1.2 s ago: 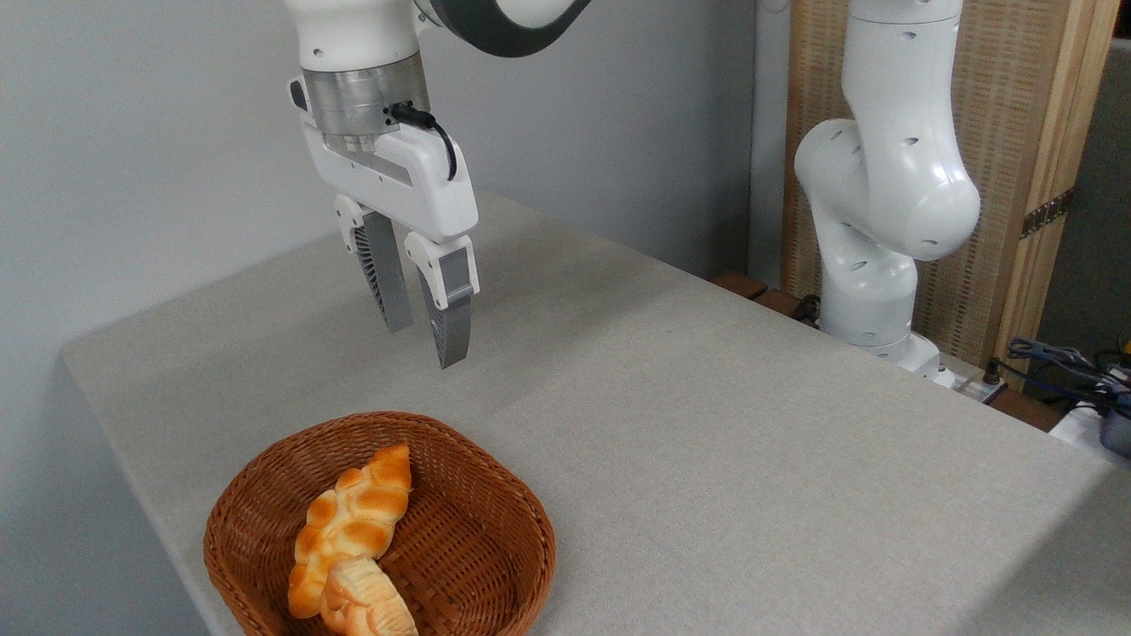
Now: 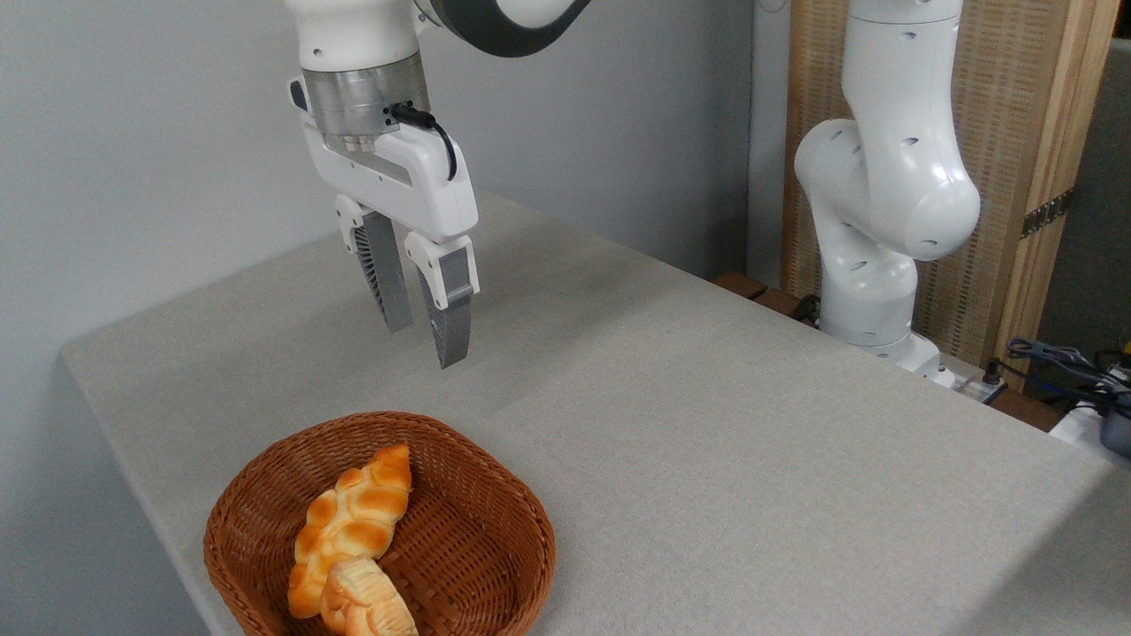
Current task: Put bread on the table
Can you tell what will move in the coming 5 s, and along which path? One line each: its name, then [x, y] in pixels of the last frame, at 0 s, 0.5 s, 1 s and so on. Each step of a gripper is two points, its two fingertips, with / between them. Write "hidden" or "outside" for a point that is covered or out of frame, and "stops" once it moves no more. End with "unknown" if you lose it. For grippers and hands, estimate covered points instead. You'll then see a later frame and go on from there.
small muffin-shaped bread roll: [368, 606] [368, 606] [368, 606] [368, 606] [368, 606] [368, 606] [368, 610] [369, 613] [365, 610] [369, 578] [386, 504]
robot gripper: [399, 329]/[452, 364] [399, 329]/[452, 364] [388, 330]/[441, 367] [338, 386]/[397, 429] [319, 464]/[383, 510] [308, 544]/[375, 594] [318, 567]/[382, 619] [329, 578]/[387, 632] [333, 579]/[376, 623] [343, 548]/[376, 583] [362, 470]/[394, 501]

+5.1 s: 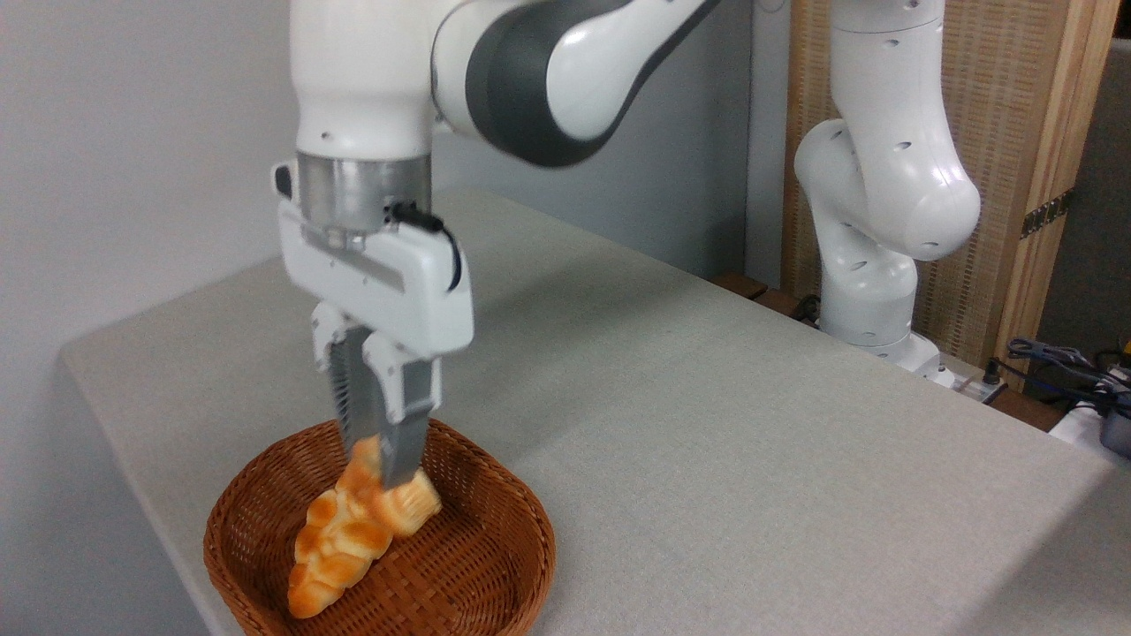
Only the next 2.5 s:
small muffin-shaped bread roll: [389, 489] [447, 396] [476, 360] [472, 393] [462, 419] [458, 422]
robot gripper: [366, 454]/[398, 484] [424, 368]/[452, 396] [451, 335]/[478, 361] [450, 340]/[489, 371] [429, 340]/[480, 375] [412, 337]/[465, 375]

